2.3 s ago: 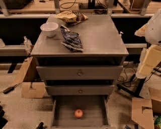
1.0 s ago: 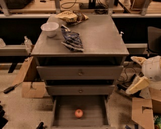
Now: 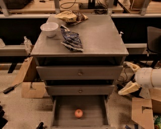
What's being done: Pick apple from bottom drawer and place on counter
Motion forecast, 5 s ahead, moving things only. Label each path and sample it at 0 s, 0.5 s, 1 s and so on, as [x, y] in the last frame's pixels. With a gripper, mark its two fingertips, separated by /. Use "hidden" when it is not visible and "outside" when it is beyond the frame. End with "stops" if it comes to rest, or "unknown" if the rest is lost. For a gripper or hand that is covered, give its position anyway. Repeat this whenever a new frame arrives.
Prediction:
robot gripper with yellow fingers: [127, 63]/[119, 93] [120, 75]/[115, 103] [114, 86]/[110, 112] [110, 88]/[106, 114] [102, 93]/[99, 118] [94, 98]/[91, 122] [87, 101]/[85, 123] [82, 101]/[80, 122] [81, 102]/[79, 122] [80, 103]/[79, 122] [76, 108]/[76, 118]

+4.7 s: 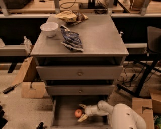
red apple: [79, 114] [78, 114] [77, 114] [78, 114] [80, 113] [87, 111] [92, 110] [97, 103] [98, 101] [101, 96] [106, 83]
robot gripper with yellow fingers: [79, 105]/[78, 121] [76, 109]/[75, 119] [75, 109]/[75, 119] [76, 109]/[75, 119] [77, 108]/[77, 118] [85, 105]/[84, 116] [90, 103]/[89, 116] [94, 96]/[92, 109] [95, 94]/[93, 106] [98, 89]/[95, 102] [104, 76]/[100, 88]

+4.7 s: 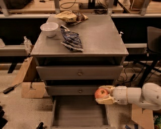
red apple: [102, 95] [109, 77] [116, 59] [113, 40] [110, 25] [108, 24] [102, 21] [98, 21] [99, 22] [102, 26] [101, 31]
robot gripper with yellow fingers: [99, 88]/[96, 101] [106, 70]/[102, 82] [114, 51]/[109, 64] [111, 33]/[105, 44] [109, 18]/[103, 28] [107, 17]/[100, 27] [101, 15]/[96, 24] [97, 15]/[92, 23] [97, 17]/[92, 24] [100, 21]/[95, 28] [99, 26]/[95, 32]

